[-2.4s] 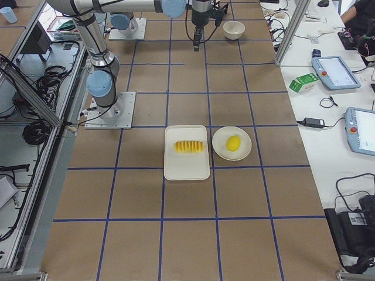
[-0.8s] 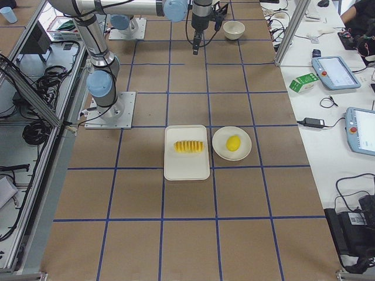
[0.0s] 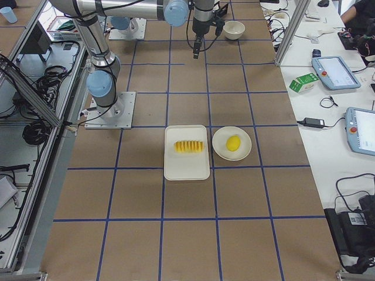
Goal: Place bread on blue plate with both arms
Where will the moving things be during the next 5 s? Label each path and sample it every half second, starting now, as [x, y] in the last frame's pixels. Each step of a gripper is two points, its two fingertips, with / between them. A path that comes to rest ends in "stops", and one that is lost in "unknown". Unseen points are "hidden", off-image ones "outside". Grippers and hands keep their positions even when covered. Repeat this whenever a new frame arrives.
ridged yellow bread: [189, 146] [189, 146] [189, 146] [189, 146] [189, 146] [189, 146] [189, 146] [189, 146] [190, 141] [199, 124] [206, 101]
robot's right gripper: [199, 47]/[196, 58] [201, 64]/[199, 77] [202, 95]/[198, 110] [201, 122]/[197, 138] [199, 134]/[196, 149] [196, 135]/[192, 150] [193, 139]/[189, 153] [190, 144]/[189, 149] [191, 142]/[191, 145] [200, 126]/[200, 128] [210, 99]/[210, 101]

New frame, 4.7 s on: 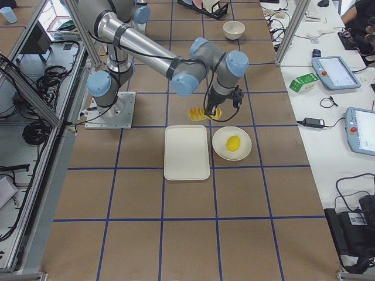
ridged yellow bread: [204, 114] [208, 91] [208, 74] [207, 67] [206, 61] [205, 58] [203, 58] stops
blue plate: hidden hidden hidden hidden hidden hidden hidden hidden [203, 44] [202, 48] [201, 55]
robot's left gripper: outside outside outside outside outside outside outside outside [202, 30]/[202, 30] [201, 43]/[201, 43] [199, 49]/[199, 49]
robot's right gripper: [206, 114]/[206, 115] [210, 88]/[210, 90] [210, 73]/[209, 74] [208, 63]/[208, 64] [207, 59]/[207, 60] [207, 57]/[206, 58] [205, 56]/[205, 57] stops

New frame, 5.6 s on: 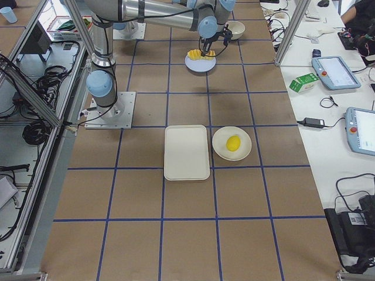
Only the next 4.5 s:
robot's left gripper: [202, 40]/[203, 43] [202, 3]/[203, 10] outside outside outside outside outside outside stops
robot's right gripper: [203, 54]/[202, 55] [204, 53]/[204, 55] [201, 55]/[201, 56] [198, 58]/[198, 59] [198, 55]/[198, 60] [202, 48]/[201, 58] [209, 47]/[207, 57] [206, 48]/[204, 58] [201, 38]/[198, 49] [201, 38]/[198, 49]

